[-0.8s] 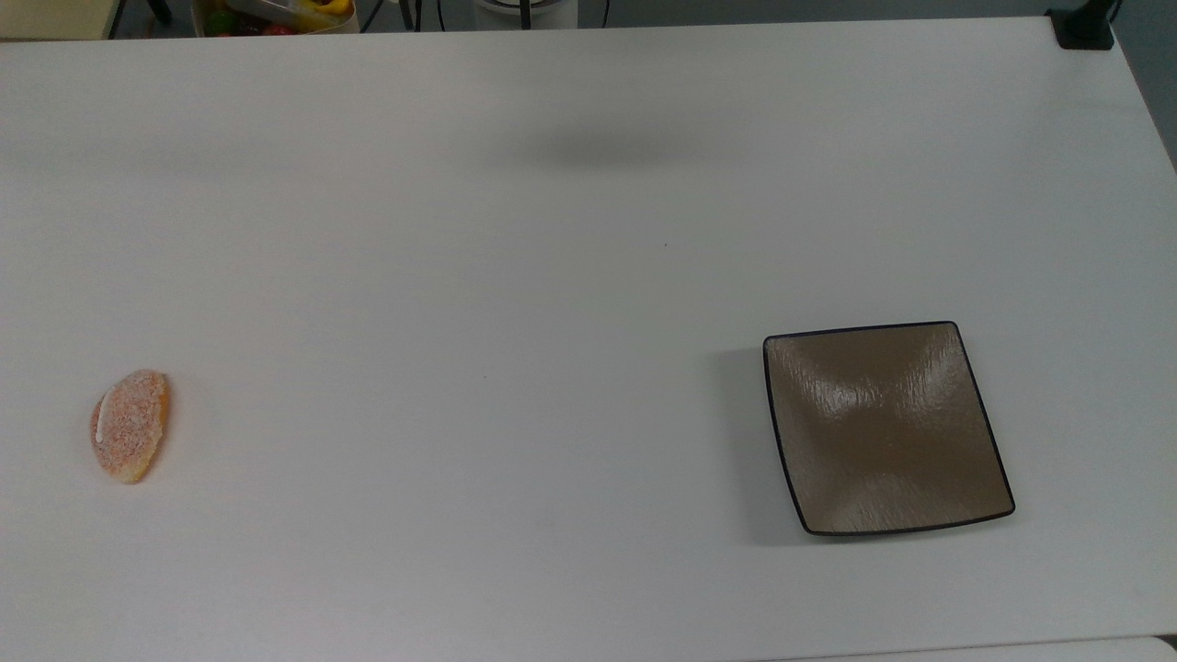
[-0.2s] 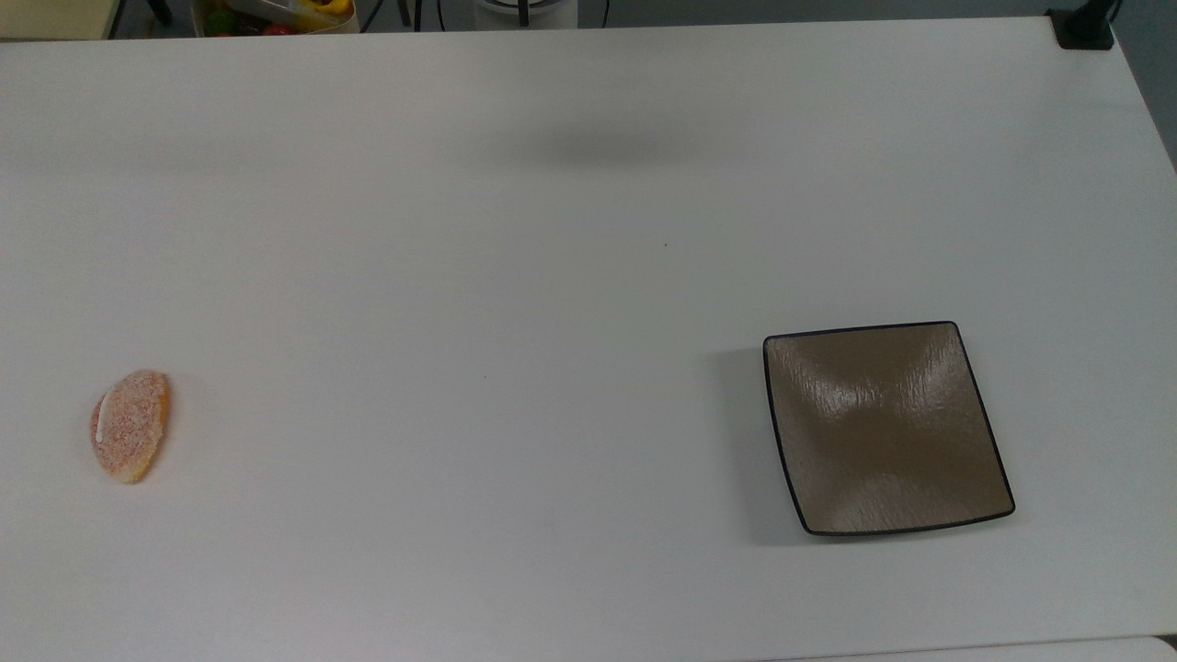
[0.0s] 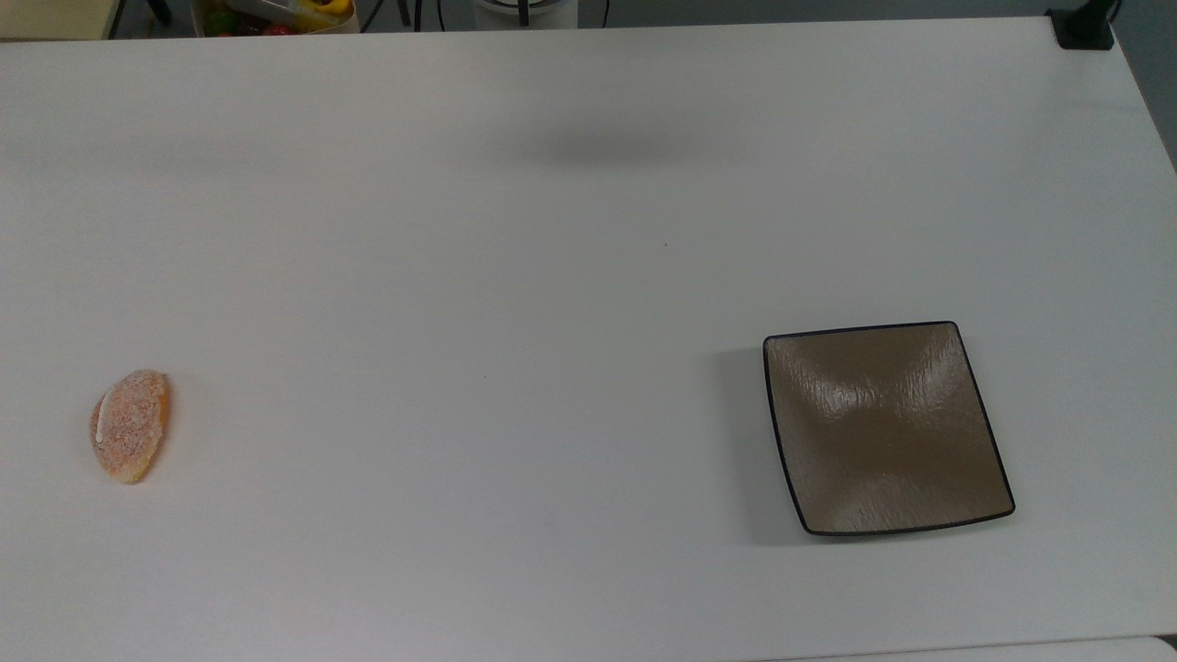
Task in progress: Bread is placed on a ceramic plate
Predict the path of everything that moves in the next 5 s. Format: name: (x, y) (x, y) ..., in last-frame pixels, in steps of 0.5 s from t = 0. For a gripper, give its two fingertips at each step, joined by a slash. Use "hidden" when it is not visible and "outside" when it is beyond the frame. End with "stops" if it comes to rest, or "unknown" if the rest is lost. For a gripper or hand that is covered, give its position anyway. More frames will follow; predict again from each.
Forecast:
oval sugared bread: (131, 427) (131, 427) (131, 427) (131, 427) (131, 427) (131, 427) (131, 427) (131, 427) (128, 428) (115, 429) (101, 402)
gripper: (412, 22)/(517, 22) (408, 25)/(513, 21) (337, 36)/(441, 19) (221, 134)/(327, 128) (112, 253)/(217, 259) (74, 341)/(173, 354) (75, 386)/(168, 401) (77, 405)/(166, 421) (90, 410)/(168, 424) (109, 421)/(152, 428) (64, 398)/(114, 409)

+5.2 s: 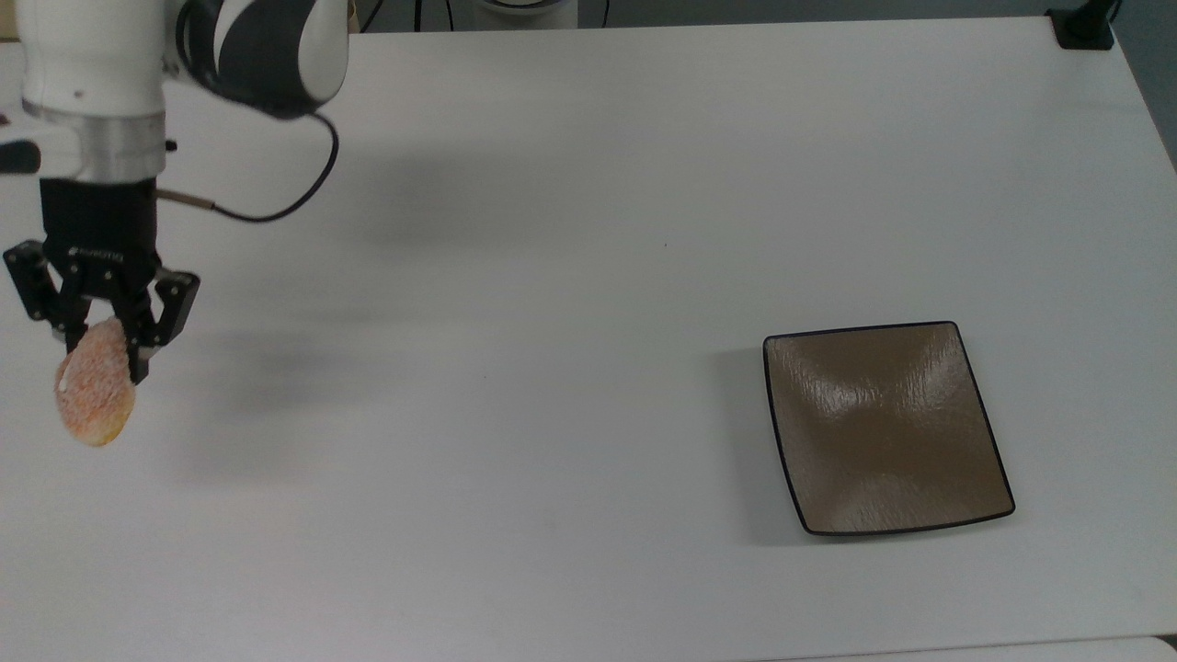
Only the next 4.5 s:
oval sugared bread: (96, 379) (301, 274) (496, 250) (681, 284) (806, 341) (856, 383) (862, 404) (856, 412) stops
gripper: (81, 367)/(134, 378) (271, 263)/(326, 269) (472, 240)/(525, 244) (665, 265)/(718, 269) (797, 346)/(847, 344) (834, 396)/(877, 391) (827, 407)/(882, 400) (825, 393)/(914, 385) (713, 256)/(819, 275) (566, 12)/(667, 48)

